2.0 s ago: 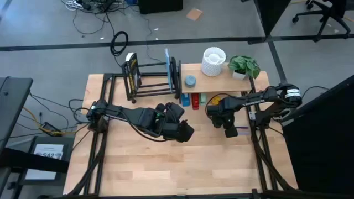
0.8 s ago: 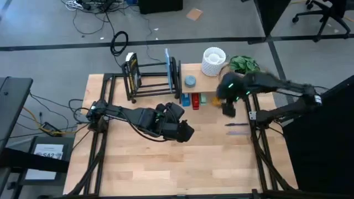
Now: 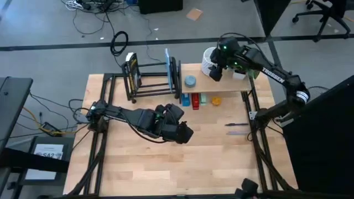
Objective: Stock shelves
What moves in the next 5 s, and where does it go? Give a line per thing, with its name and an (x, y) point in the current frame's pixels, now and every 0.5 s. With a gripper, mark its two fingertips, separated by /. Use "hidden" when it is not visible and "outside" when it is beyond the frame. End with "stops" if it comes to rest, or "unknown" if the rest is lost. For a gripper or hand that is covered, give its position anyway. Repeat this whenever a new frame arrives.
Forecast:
white round organizer: (213, 61) (213, 65) (213, 69) (212, 109) (217, 143) (232, 166) (228, 172) (205, 174) (178, 160) (178, 140) (182, 133)
left gripper: (183, 128)/(178, 118) (184, 126)/(178, 116) (184, 125)/(178, 115) (184, 106)/(177, 97) (176, 103)/(169, 95) (172, 118)/(167, 109) (169, 128)/(164, 118) (169, 130)/(164, 120) (167, 137)/(162, 126) (163, 143)/(160, 132) (161, 143)/(157, 133)
right gripper: (212, 70)/(216, 61) (213, 74)/(216, 67) (213, 78)/(216, 73) (214, 115)/(215, 110) (218, 150)/(217, 145) (233, 172)/(230, 168) (230, 178)/(227, 174) (208, 179)/(205, 175) (183, 165)/(181, 161) (184, 145)/(182, 140) (186, 139)/(185, 134)

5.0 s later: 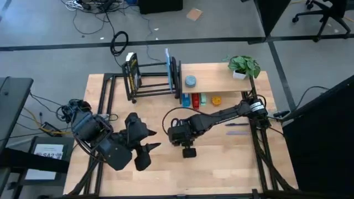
blue round container: (190, 81) (190, 81) (190, 81) (190, 81) (190, 81) (190, 81) (193, 81) (197, 103) (199, 141) (188, 167) hidden
left gripper: (161, 143)/(157, 133) (161, 141)/(157, 130) (163, 135)/(158, 124) (162, 121)/(157, 111) (161, 107)/(155, 98) (160, 95)/(154, 87) (160, 96)/(154, 87) (161, 97)/(154, 88) (161, 109)/(155, 99) (158, 125)/(153, 114) (159, 128)/(154, 117)
right gripper: (186, 139)/(185, 134) (184, 139)/(183, 129) (195, 103)/(196, 92) (193, 97)/(195, 87) (190, 91)/(193, 81) (189, 87)/(193, 77) (191, 86)/(195, 77) (197, 108)/(198, 99) (201, 145)/(197, 136) (190, 171)/(185, 163) (184, 166)/(179, 157)

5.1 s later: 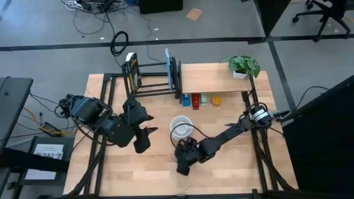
left gripper: (159, 128)/(154, 118) (159, 128)/(154, 118) (159, 123)/(154, 113) (164, 109)/(158, 100) (167, 97)/(160, 90) (168, 96)/(161, 89) (169, 97)/(161, 90) stops
right gripper: (183, 164)/(178, 156) (187, 166)/(179, 155) (220, 143)/(216, 134) (231, 128)/(226, 118) (227, 123)/(222, 115) (223, 114)/(222, 107) (215, 105)/(220, 100) (212, 103)/(218, 98) stops

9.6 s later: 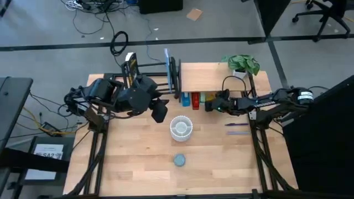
orange round container: (211, 98) hidden hidden hidden hidden (216, 114) (213, 115) (210, 119) (191, 126) (165, 141) (161, 144)
left gripper: (170, 99)/(162, 92) (170, 99)/(162, 92) (171, 99)/(163, 92) (171, 99)/(163, 92) (189, 110)/(185, 100) (209, 121)/(209, 107) (213, 122)/(215, 107) (209, 125)/(211, 114) (189, 131)/(193, 121) (163, 145)/(167, 137) (158, 146)/(164, 140)
right gripper: (208, 102)/(215, 96) (210, 106)/(216, 99) (212, 110)/(218, 103) (213, 114)/(218, 106) (215, 116)/(218, 107) (216, 119)/(218, 107) (214, 121)/(215, 109) (213, 123)/(214, 111) (206, 118)/(213, 107) (204, 112)/(213, 102) (205, 113)/(213, 103)

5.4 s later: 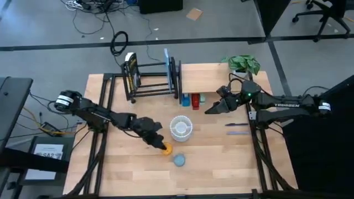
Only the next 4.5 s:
right gripper: (205, 113)/(213, 103) (204, 112)/(212, 102) (203, 110)/(212, 102) (209, 103)/(216, 96) (217, 94)/(221, 88) (222, 86)/(227, 80) (230, 77)/(236, 68) (232, 75)/(238, 66) stops

